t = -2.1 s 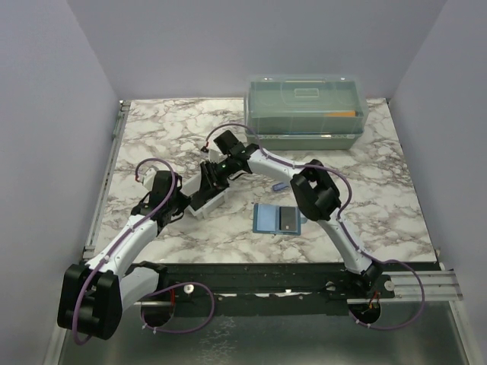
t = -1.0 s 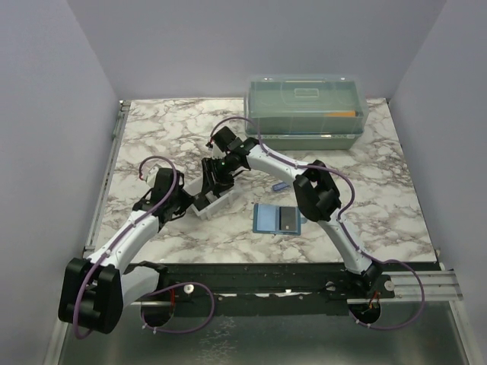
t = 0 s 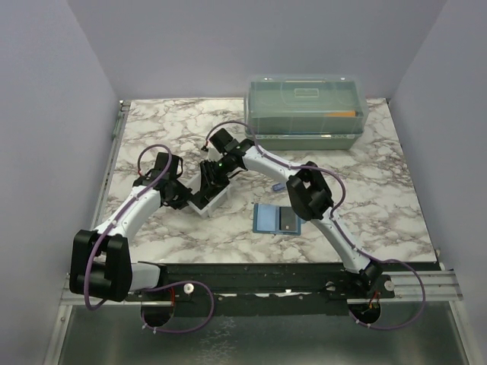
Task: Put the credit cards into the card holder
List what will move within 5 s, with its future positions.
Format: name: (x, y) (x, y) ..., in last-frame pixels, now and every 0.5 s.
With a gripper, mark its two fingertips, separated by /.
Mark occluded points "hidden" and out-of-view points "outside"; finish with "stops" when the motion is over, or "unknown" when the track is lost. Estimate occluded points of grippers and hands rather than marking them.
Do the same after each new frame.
white plastic tray: (208, 195) (206, 195) (208, 195) (211, 196) (213, 196) (214, 196) (216, 196) (220, 197) stops
black credit card: (199, 200) (198, 201) (199, 201) (200, 202) (201, 202) (201, 202) (202, 202) (210, 195) (220, 187) (227, 184) (227, 181)
robot's left gripper: (190, 202)/(191, 200) (189, 200)/(190, 198) (190, 200)/(191, 198) (192, 201)/(194, 199) (192, 200)/(194, 198) (192, 199)/(194, 197) (192, 199)/(194, 197) (195, 202)/(197, 200) (196, 201)/(207, 193) (205, 188)/(218, 177) (213, 187)/(222, 177)
robot's right gripper: (200, 199)/(206, 199) (195, 199)/(200, 200) (193, 203)/(199, 204) (199, 205)/(204, 205) (195, 206)/(200, 206) (194, 207)/(200, 207) (200, 203)/(202, 203) (211, 187)/(211, 187) (213, 181)/(213, 181) (226, 177)/(226, 177) (221, 174)/(221, 174)

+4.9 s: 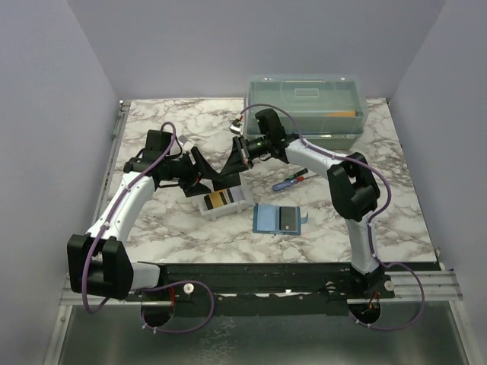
black credit card: (227, 182) (228, 180) (228, 180) (227, 176) (225, 167) (226, 161) (227, 159) (227, 158) (227, 157) (225, 158) (222, 163)
robot's left gripper: (211, 189)/(222, 178) (216, 189)/(222, 181) (215, 193)/(222, 183) (216, 192)/(222, 179) (214, 181)/(217, 167) (211, 175)/(212, 167) (211, 173)/(212, 162) (211, 172)/(212, 164) stops
robot's right gripper: (222, 174)/(222, 174) (222, 174)/(222, 174) (223, 175)/(223, 175) (223, 170)/(223, 170) (222, 162)/(222, 162) (225, 155)/(225, 155) (225, 154)/(225, 154) (225, 154)/(225, 154) (225, 153)/(225, 153) (223, 154)/(223, 154) (220, 161)/(220, 161)

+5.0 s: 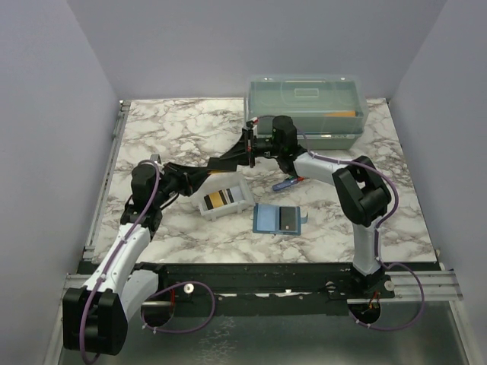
black credit card: (222, 163) (221, 177) (219, 186) (219, 173) (219, 167) stops
gold credit card: (221, 166) (221, 179) (221, 189) (221, 194) (226, 188) (245, 199) (254, 200) (264, 209) (279, 227) (282, 226) (283, 223)
robot's left gripper: (210, 169)/(210, 167) (209, 185)/(209, 185) (209, 191)/(209, 191) (208, 197)/(208, 197) (214, 176)/(214, 176) (236, 191)/(236, 191) (248, 191)/(248, 191) (247, 195)/(257, 191) (266, 215)/(270, 216) (264, 219)/(265, 219) (265, 219)/(265, 219)
robot's right gripper: (220, 161)/(220, 161) (221, 179)/(221, 179) (222, 184)/(223, 186) (222, 185)/(225, 190) (237, 174)/(243, 180) (258, 195)/(258, 199) (263, 207)/(263, 207) (276, 224)/(276, 224) (283, 232)/(283, 232) stops

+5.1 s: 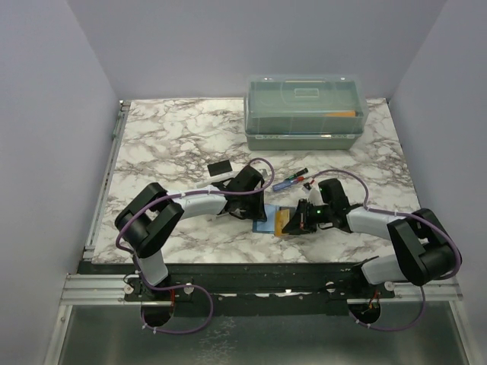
white plastic tray: (224, 197) (223, 195) (222, 194) (221, 192) (220, 192) (216, 190) (214, 189) stops
gold credit card: (282, 222) (281, 224) (279, 225) (277, 223) (276, 220) (278, 224) (276, 222) (274, 219) (274, 215) (275, 215) (278, 216)
robot's left gripper: (264, 219)/(265, 219) (260, 217)/(262, 217) (258, 217)/(261, 217) (256, 217)/(258, 217) (256, 217)/(259, 218) (251, 218)/(257, 219) (246, 222)/(252, 223) (248, 222)/(251, 222) stops
robot's right gripper: (283, 230)/(283, 230) (282, 231)/(282, 231) (282, 233)/(282, 233) (280, 231)/(280, 231) (278, 226)/(278, 226) (281, 231)/(281, 231) (280, 232)/(280, 232) (277, 226)/(277, 226) (276, 223)/(276, 223) (271, 224)/(271, 224) (277, 223)/(287, 226)

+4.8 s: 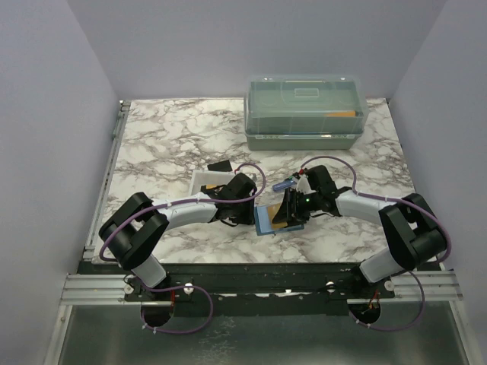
gold credit card: (277, 216) (280, 216) (283, 217) (281, 217) (277, 218) (276, 218) (279, 216) hidden hidden (258, 220) (251, 221)
blue card holder: (279, 218) (282, 218) (286, 218) (286, 217) (286, 217) (285, 217) (285, 216) (289, 213) (286, 213) (267, 220) (260, 221)
robot's left gripper: (250, 222)/(254, 223) (251, 223)/(256, 224) (254, 226)/(260, 227) (262, 224)/(266, 224) (254, 227)/(263, 227) (256, 225)/(270, 219) (263, 219)/(276, 212) (273, 212)/(286, 206) (291, 197)/(303, 191) (292, 202)/(304, 198) (274, 206)/(288, 204)
robot's right gripper: (273, 221)/(281, 223) (279, 219)/(292, 221) (280, 213)/(297, 215) (270, 212)/(281, 214) (280, 203)/(295, 204) (300, 208)/(317, 211) (294, 203)/(305, 205) (284, 206)/(293, 210) (282, 209)/(291, 214) (283, 213)/(293, 218) (284, 216)/(284, 216)

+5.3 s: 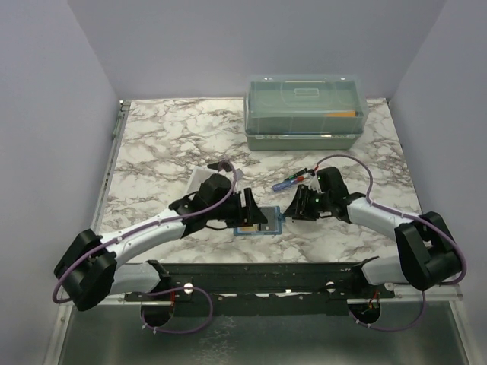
robot's left gripper: (253, 223)/(267, 220) (227, 232)/(246, 225) (233, 225)/(252, 217) (245, 227)/(262, 221) (264, 218)/(280, 213) (267, 220)/(282, 215) (264, 222)/(274, 219) (262, 220)/(275, 218) (265, 222)/(270, 221) stops
robot's right gripper: (284, 214)/(292, 216) (268, 211)/(282, 212) (273, 211)/(277, 212) (271, 211)/(273, 212) (276, 218)/(278, 219) (276, 221)/(286, 224) (271, 218)/(283, 223) (289, 231)/(298, 234) (292, 230)/(297, 231) (280, 221)/(287, 222) (279, 222)/(281, 223)

